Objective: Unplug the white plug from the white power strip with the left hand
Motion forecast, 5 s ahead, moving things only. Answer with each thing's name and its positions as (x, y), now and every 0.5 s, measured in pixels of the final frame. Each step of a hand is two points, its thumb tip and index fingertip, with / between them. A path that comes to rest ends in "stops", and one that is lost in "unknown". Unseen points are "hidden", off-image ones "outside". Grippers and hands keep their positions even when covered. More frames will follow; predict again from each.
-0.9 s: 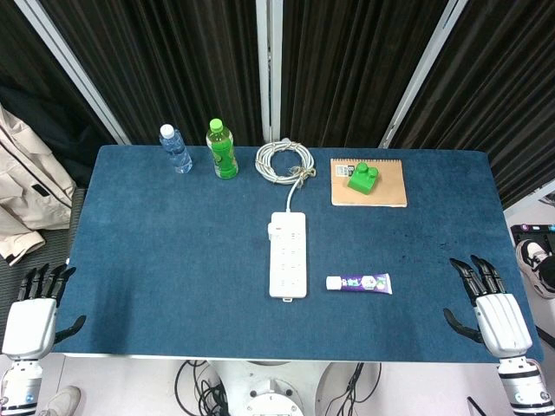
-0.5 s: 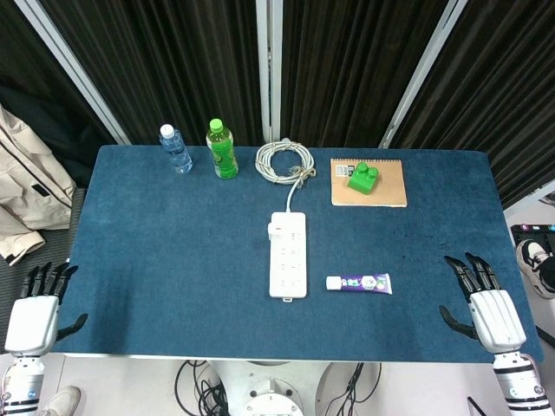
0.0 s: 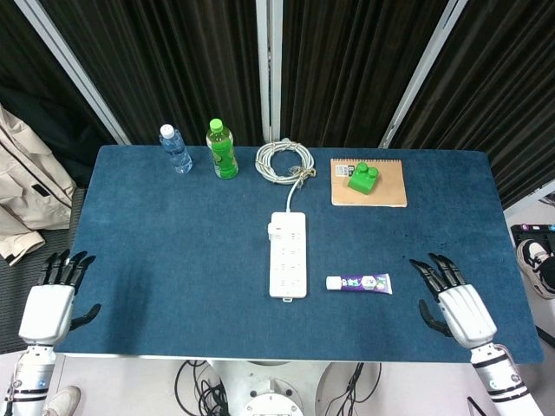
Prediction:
white plug: (275, 231) (275, 231) (275, 231) (275, 231) (277, 230) (279, 230) (279, 229) (277, 227) (277, 225) (270, 214) (228, 220)
left robot hand: (100, 305)/(95, 257) (155, 277)/(165, 231) (225, 250)/(243, 214) (260, 253)/(281, 218) (274, 241)/(287, 219) (281, 241)/(290, 224) (282, 239)/(289, 223) (281, 239)/(288, 222) (282, 236)/(288, 218) (275, 224)/(281, 205) (223, 237)/(239, 202)
right robot hand: (421, 300)/(410, 260) (344, 309)/(319, 282) (305, 306)/(278, 281) (302, 306)/(276, 281) (302, 306)/(277, 281) (302, 305)/(276, 280) (300, 304)/(275, 279) (300, 304)/(275, 279) (300, 304)/(275, 279) (305, 303)/(279, 277) (335, 301)/(311, 264)

